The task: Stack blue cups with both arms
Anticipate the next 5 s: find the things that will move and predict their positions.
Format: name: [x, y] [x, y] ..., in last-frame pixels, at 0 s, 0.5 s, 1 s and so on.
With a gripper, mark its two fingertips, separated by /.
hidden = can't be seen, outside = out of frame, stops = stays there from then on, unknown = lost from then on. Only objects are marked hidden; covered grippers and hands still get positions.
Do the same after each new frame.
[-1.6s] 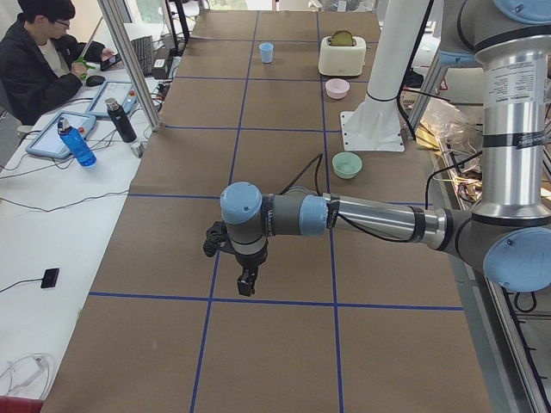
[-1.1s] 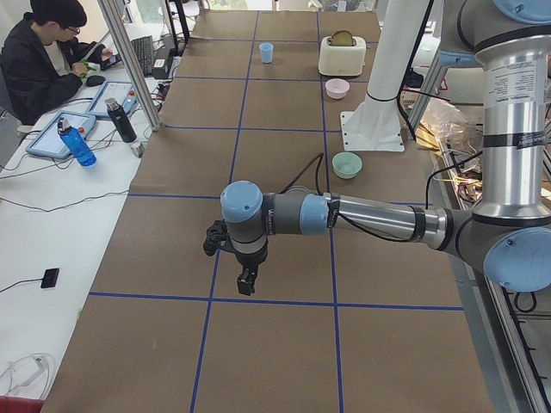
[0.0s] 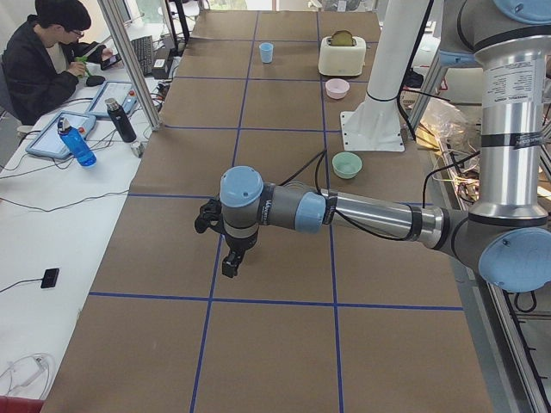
light blue cup: hidden hidden hidden [233, 234] [233, 230] [234, 206] [239, 179] [257, 144] [270, 121] stops
robot's left gripper: [232, 272]/[247, 245] [201, 259]/[222, 237] [207, 248]/[222, 224] [219, 245]/[227, 223] [222, 246]/[228, 231] [227, 227]/[227, 226] [229, 180]/[229, 180] [252, 139]/[252, 139] [271, 123]/[271, 123] stops
robot's right gripper: outside outside [258, 1]/outside stops

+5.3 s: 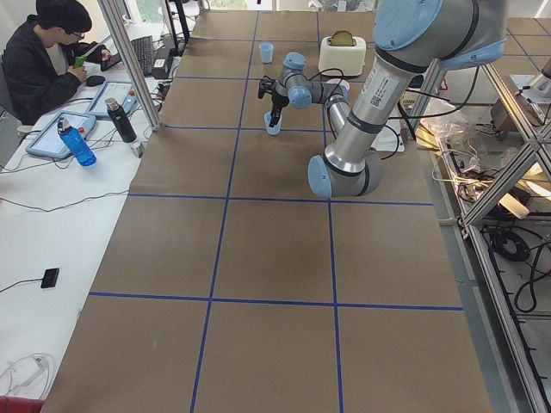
light blue cup: [266, 52] [266, 52] [266, 52] [266, 52] [266, 52] [266, 52] [266, 52] [266, 52] [260, 48] [259, 66] [261, 87]
robot's left gripper: [271, 126]/[272, 118] [260, 130]/[265, 115] [218, 174]/[230, 158] [198, 261]/[213, 236] [218, 296]/[231, 266] [220, 297]/[233, 268] [222, 299]/[234, 269] [226, 302]/[238, 272] [239, 308]/[247, 277] [249, 310]/[256, 279] [249, 310]/[256, 279]
robot's right gripper: [258, 5]/outside [257, 5]/outside [259, 12]/[257, 6] [264, 26]/[263, 19] [268, 39]/[266, 31] [269, 47]/[267, 40] [266, 51]/[264, 46] [265, 48]/[264, 48] [260, 44]/[260, 44] [254, 57]/[254, 57] [263, 83]/[263, 83]

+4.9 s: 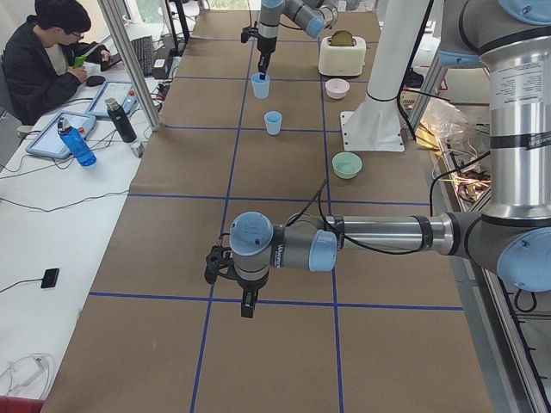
light blue cup: [260, 85] [267, 100] [271, 106] [273, 111] [273, 117] stops
robot's left gripper: [249, 310]/[256, 279] [250, 310]/[256, 279] [250, 311]/[256, 279] [250, 311]/[256, 280] [253, 315]/[259, 283] stops
robot's right gripper: [262, 79]/[262, 79] [269, 96]/[269, 95] [274, 101]/[274, 100] [274, 103]/[275, 101] [260, 94]/[264, 84] [236, 54]/[238, 44] [243, 17]/[242, 9] [270, 7]/outside [279, 7]/outside stops

